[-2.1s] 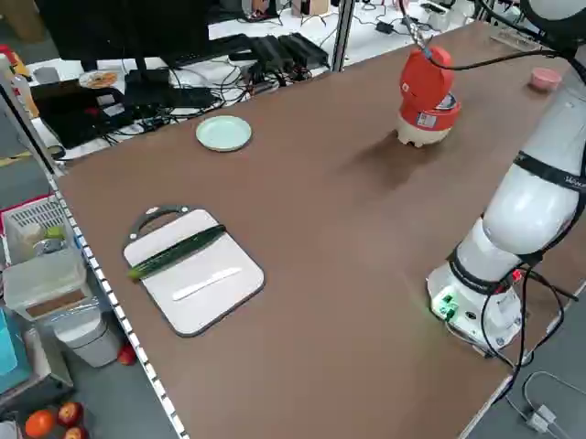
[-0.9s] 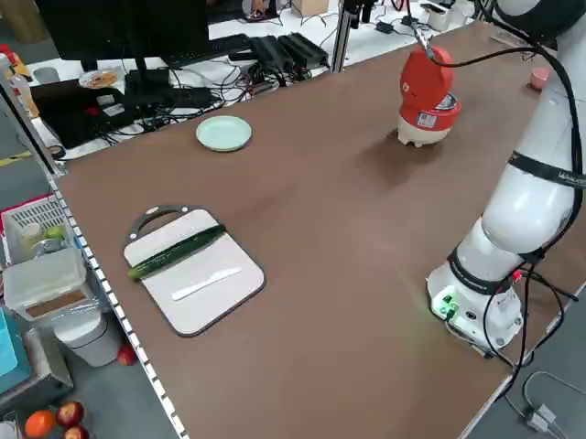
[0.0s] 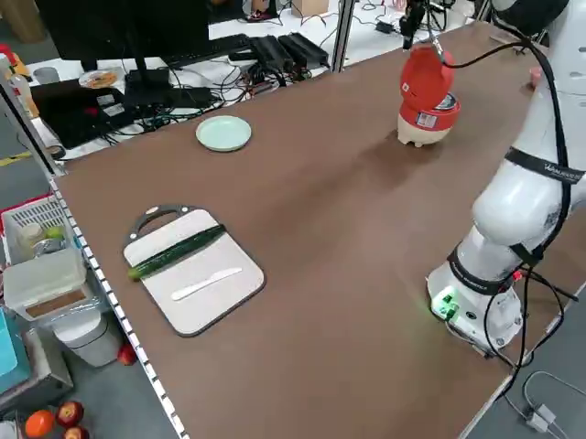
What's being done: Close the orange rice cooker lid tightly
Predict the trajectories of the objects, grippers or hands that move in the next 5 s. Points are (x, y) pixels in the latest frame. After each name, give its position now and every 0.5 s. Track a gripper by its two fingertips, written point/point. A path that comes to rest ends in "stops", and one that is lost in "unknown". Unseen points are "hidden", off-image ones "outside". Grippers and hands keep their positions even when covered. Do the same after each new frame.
orange rice cooker lid: (427, 76) (427, 76) (430, 82) (433, 88) (436, 92) stops
left gripper: (406, 49)/(409, 47) (424, 53)/(427, 51) (428, 65)/(430, 64) (431, 78)/(434, 76) (429, 84)/(432, 82) (405, 66)/(408, 64) (380, 48)/(384, 46) (365, 37)/(369, 36) outside outside outside
right gripper: outside outside outside outside (454, 72)/(474, 81) (456, 87)/(475, 95) (458, 101)/(477, 109) (458, 109)/(477, 117) (455, 107)/(473, 115) (453, 105)/(470, 112) (451, 106)/(467, 112)

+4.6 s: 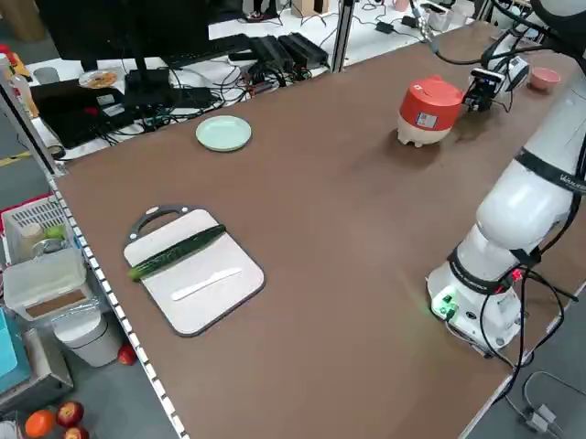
right gripper: (452, 104)/(469, 112) (451, 106)/(466, 113) (449, 108)/(464, 114) (447, 108)/(462, 114) (446, 107)/(460, 113) stops

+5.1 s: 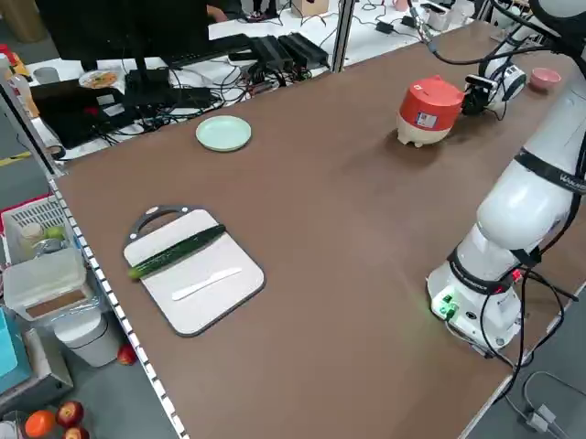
right gripper: (447, 111)/(457, 115) (446, 100)/(460, 107) (446, 89)/(464, 98) (448, 75)/(468, 85) (452, 58)/(472, 64) (455, 48)/(473, 51) (454, 48)/(468, 49) outside outside outside outside

